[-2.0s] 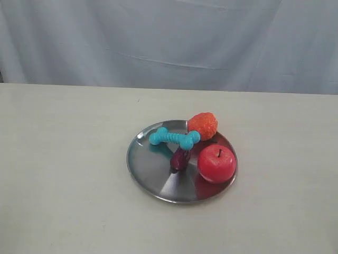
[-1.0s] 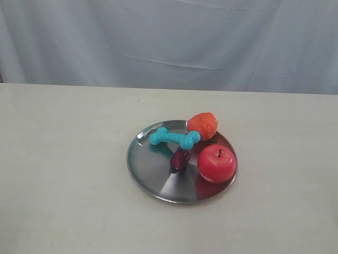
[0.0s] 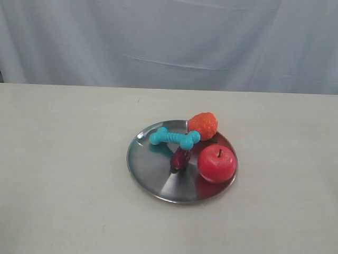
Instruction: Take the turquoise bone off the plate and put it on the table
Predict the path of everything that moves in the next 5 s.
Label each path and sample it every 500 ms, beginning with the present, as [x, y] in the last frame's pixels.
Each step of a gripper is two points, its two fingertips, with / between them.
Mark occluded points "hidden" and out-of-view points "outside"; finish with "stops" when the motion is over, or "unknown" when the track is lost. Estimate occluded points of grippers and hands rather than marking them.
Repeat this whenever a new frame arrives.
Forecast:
turquoise toy bone: [175, 138] [175, 138] [175, 138] [175, 138] [175, 138] [175, 138] [175, 138] [175, 138] [174, 139] [173, 127] [190, 87]
robot's right gripper: outside outside [280, 17]/[280, 17] [215, 63]/[215, 63] [197, 107]/[197, 107] [175, 112]/[177, 110] [159, 141]/[172, 126] [158, 140]/[171, 125] [160, 150]/[172, 136] [165, 142]/[171, 134] [166, 90]/[175, 83]

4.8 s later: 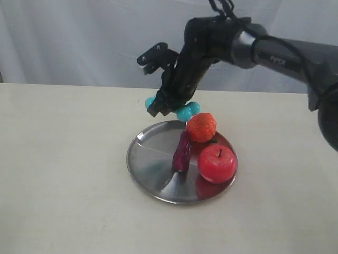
turquoise toy bone: [172, 108] [217, 55] [282, 77] [271, 134] [265, 164] [262, 172] stops
robot's right gripper: [162, 115]/[170, 108] [199, 59]/[212, 53] [265, 80]/[280, 76] [259, 139]/[272, 138] [255, 166]/[268, 166] [256, 168]/[268, 167] [251, 162]/[275, 162] [291, 70]/[294, 70] outside outside outside

